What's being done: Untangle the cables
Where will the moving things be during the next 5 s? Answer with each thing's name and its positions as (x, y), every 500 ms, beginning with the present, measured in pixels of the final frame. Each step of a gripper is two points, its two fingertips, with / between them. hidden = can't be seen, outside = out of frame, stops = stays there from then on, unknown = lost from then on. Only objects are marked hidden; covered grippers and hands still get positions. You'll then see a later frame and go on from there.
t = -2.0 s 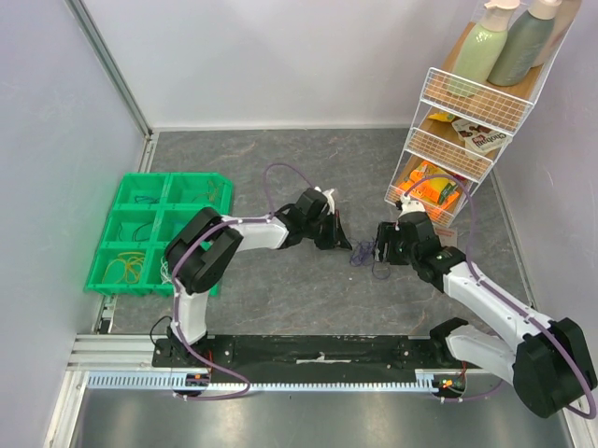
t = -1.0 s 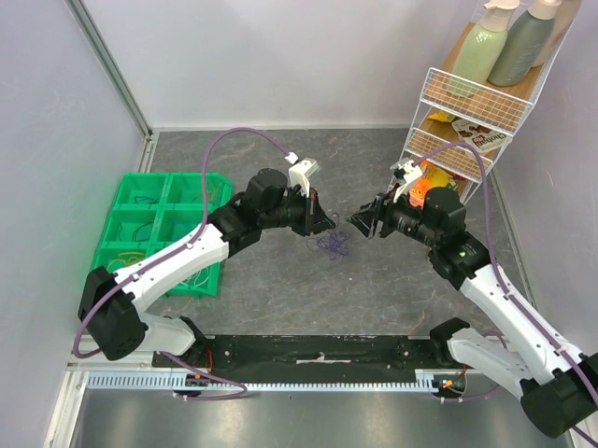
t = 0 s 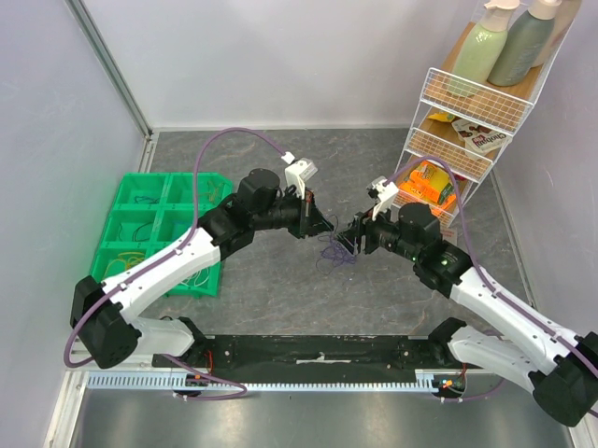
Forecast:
thin purple cable: (334, 248) (341, 238) (311, 216) (275, 217) (275, 219) (297, 220) (298, 223) (294, 229) (302, 220) (286, 224) (258, 192)
thin purple cable: (337, 255) (346, 247) (311, 252) (256, 289) (232, 306) stops
robot's left gripper: (333, 227)/(333, 227) (330, 231)/(330, 231) (283, 208)/(283, 208) (269, 200)/(269, 200) (271, 190)/(271, 190) (290, 190)/(290, 190) (294, 192)/(294, 192) (294, 192)/(294, 192) (293, 192)/(293, 192) (277, 181)/(277, 181) (269, 172)/(269, 172)
robot's right gripper: (334, 235)/(347, 225) (345, 216)/(360, 214) (371, 218)/(388, 221) (382, 226)/(382, 226) (335, 236)/(352, 227) (318, 220)/(327, 207) (301, 238)/(307, 229) (304, 233)/(311, 227) (305, 233)/(305, 232) (311, 259)/(311, 259) (309, 276)/(317, 267)

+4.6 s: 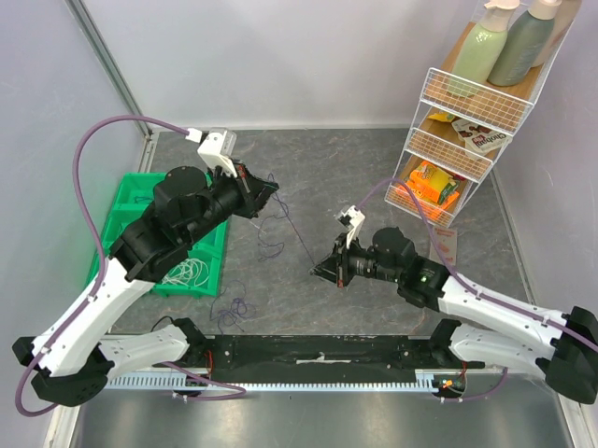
thin purple cable: (279, 225) (250, 179) (221, 133) (156, 93) hidden hidden hidden hidden (151, 191) (148, 192) hidden
robot's left gripper: (276, 183)/(276, 183) (257, 164)/(257, 164) (207, 101)/(207, 101) (118, 73)/(118, 73) (86, 71)/(86, 71) (82, 92)/(82, 92) (93, 118)/(93, 118) (113, 154)/(113, 154) (136, 196)/(136, 196) (127, 206)/(137, 180) (170, 202)/(189, 179)
robot's right gripper: (310, 269)/(310, 269) (313, 275)/(329, 262) (319, 277)/(337, 266) (320, 276)/(338, 265) (327, 270)/(344, 262) (326, 269)/(341, 262) (326, 269)/(341, 262) (326, 269)/(342, 263) (326, 270)/(341, 263) (326, 270)/(341, 264) (283, 288)/(294, 277)

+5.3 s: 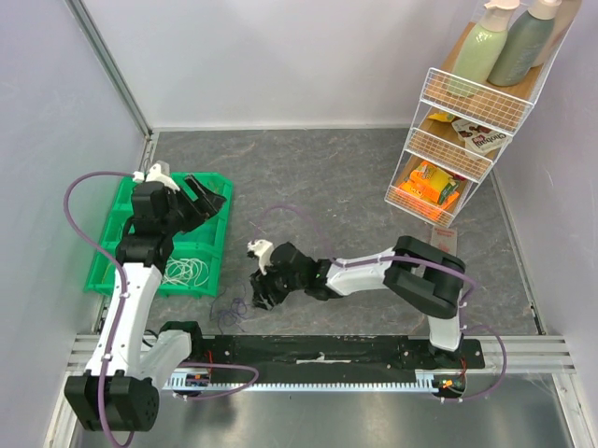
thin purple cable: (232, 306) (237, 307) (301, 255) (323, 244) (327, 247) (328, 253) (328, 262) (326, 264) (321, 256) (321, 258) (321, 262)
robot's left gripper: (204, 212)/(224, 199) (227, 216)/(244, 210) (263, 239)/(277, 238) (295, 270)/(310, 268) (306, 254)/(322, 256) (314, 261)/(328, 262) (315, 273)/(315, 273) (318, 254)/(318, 254) (320, 240)/(320, 240) stops
robot's right gripper: (253, 304)/(262, 293) (251, 306)/(251, 306) (313, 252)/(313, 252) (333, 250)/(333, 250) (337, 250)/(337, 250) (341, 248)/(341, 248) (343, 251)/(343, 251) (339, 257)/(353, 250) (330, 239)/(344, 234) (334, 248)/(341, 245) (320, 255)/(328, 249)

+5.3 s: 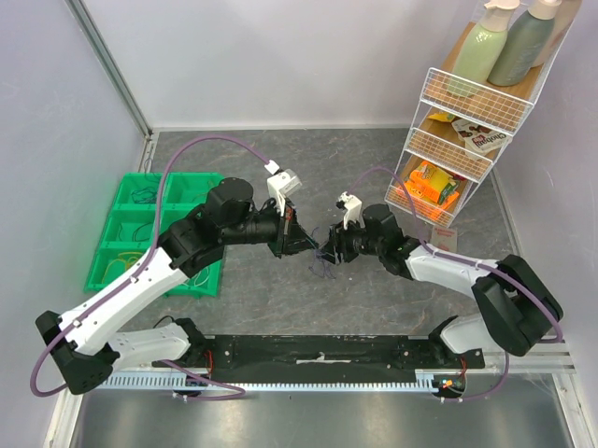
thin purple cable: (320, 261) (319, 262) (317, 264) (320, 267) (323, 270) (325, 271) (324, 254) (323, 237) (276, 227) (232, 229) (264, 228)
robot's left gripper: (318, 245)/(318, 245) (318, 244)/(318, 244) (319, 244)/(319, 244) (320, 244)/(320, 244) (324, 245)/(324, 245) (323, 246)/(323, 246) (323, 246)/(323, 246) (294, 220)/(294, 220) (118, 190)/(118, 190) (74, 196)/(74, 196) (86, 198)/(86, 198)
robot's right gripper: (318, 254)/(327, 248) (327, 251)/(339, 248) (329, 249)/(343, 252) (328, 253)/(339, 260) (324, 260)/(333, 258) (326, 277)/(331, 274) (329, 277)/(332, 275) (345, 269)/(345, 269) (383, 257)/(383, 257) (396, 254)/(396, 254) (394, 252)/(394, 252)

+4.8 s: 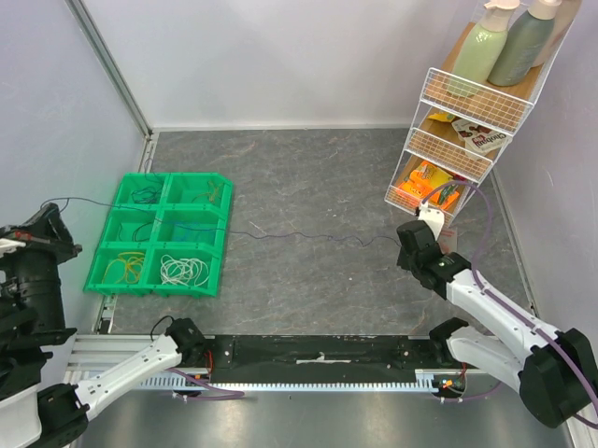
thin purple cable: (227, 230) (312, 227) (334, 235) (341, 247) (337, 246) (335, 240) (312, 219) (224, 162) (155, 158) (150, 174) (150, 188)
robot's left gripper: (54, 202)/(54, 202) (230, 196)/(230, 196) (318, 256)/(318, 256) (321, 251)/(343, 255) (323, 236)/(350, 241) (330, 232)/(344, 236) (309, 217)/(309, 217) (208, 146)/(208, 146) (141, 156)/(141, 156) (142, 167)/(142, 167) (142, 182)/(142, 182)
robot's right gripper: (407, 255)/(407, 255) (375, 250)/(375, 250) (341, 268)/(341, 268) (357, 246)/(375, 243) (368, 241)/(388, 240) (369, 243)/(389, 242) (370, 243)/(389, 243) (360, 251)/(379, 250) (355, 251)/(373, 249) stops

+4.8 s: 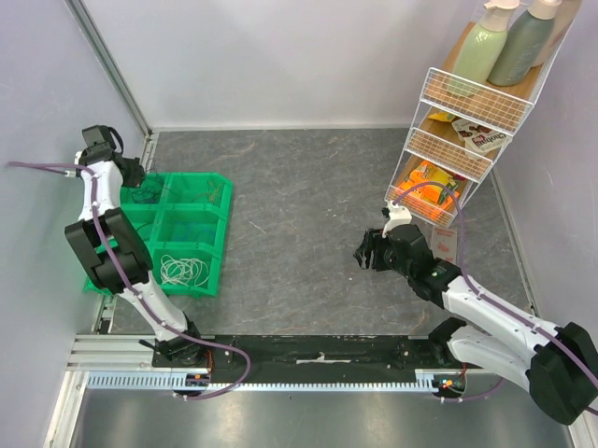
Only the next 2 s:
robot's left gripper: (143, 178)/(143, 178) (139, 188)/(139, 188) (143, 200)/(145, 189) (133, 192)/(137, 168) (255, 186)/(273, 174)
robot's right gripper: (355, 252)/(373, 250) (354, 253)/(373, 251) (354, 253)/(372, 251) (353, 254)/(371, 252) (371, 238)/(400, 236)

